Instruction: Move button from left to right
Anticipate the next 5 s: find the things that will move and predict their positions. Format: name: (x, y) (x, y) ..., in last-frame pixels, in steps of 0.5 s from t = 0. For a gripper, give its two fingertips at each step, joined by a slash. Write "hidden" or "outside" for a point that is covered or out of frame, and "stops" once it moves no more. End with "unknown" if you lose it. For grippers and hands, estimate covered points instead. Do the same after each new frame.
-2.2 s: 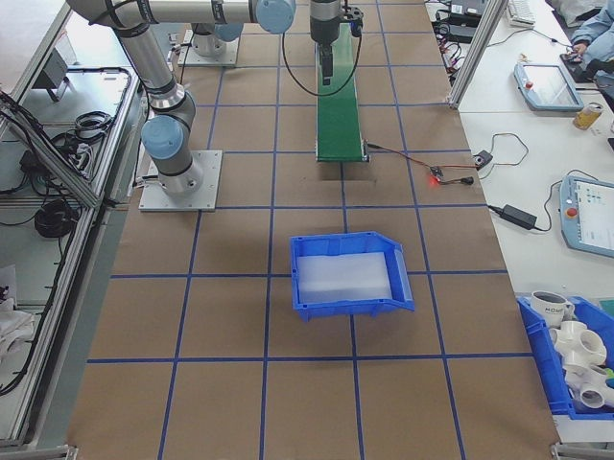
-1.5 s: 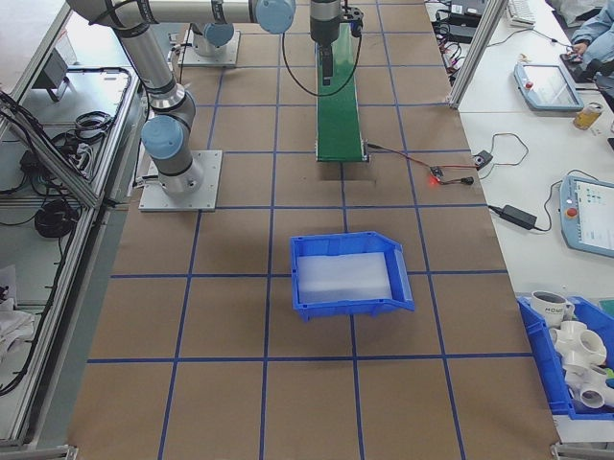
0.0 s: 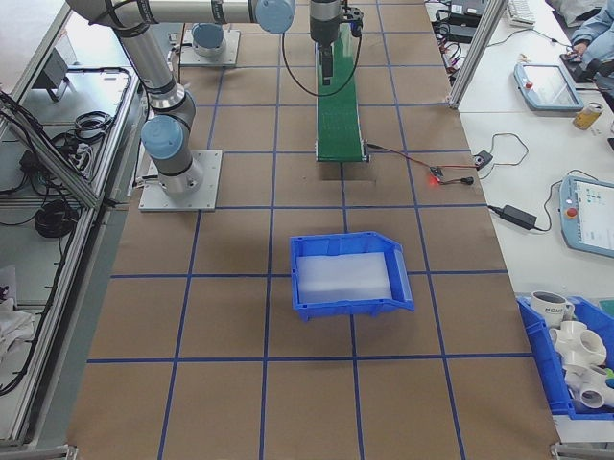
green push button: hidden (337, 43) hidden hidden hidden hidden hidden hidden (341, 91) (341, 101) (341, 110)
robot gripper: (327, 84)/(326, 79) (327, 84)/(326, 79) (329, 87)/(328, 82) (332, 93)/(332, 87) (335, 98)/(335, 92) (337, 102)/(337, 96) (337, 97)/(337, 92) (337, 93)/(338, 87) (338, 91)/(339, 85) (340, 103)/(341, 97) (342, 115)/(342, 108)

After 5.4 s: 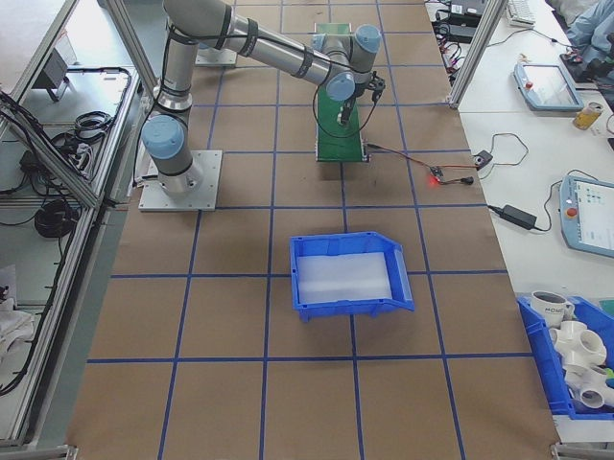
green push button: (342, 118) (347, 125) (353, 135) (354, 186) (355, 238) (348, 269) (348, 274) stops
robot gripper: (343, 124)/(343, 117) (350, 131)/(350, 125) (357, 141)/(357, 136) (360, 195)/(360, 188) (363, 248)/(362, 241) (359, 278)/(357, 270) (357, 258)/(355, 249) (357, 231)/(355, 222) (356, 203)/(354, 195) (342, 143)/(341, 136) (327, 80)/(326, 74)

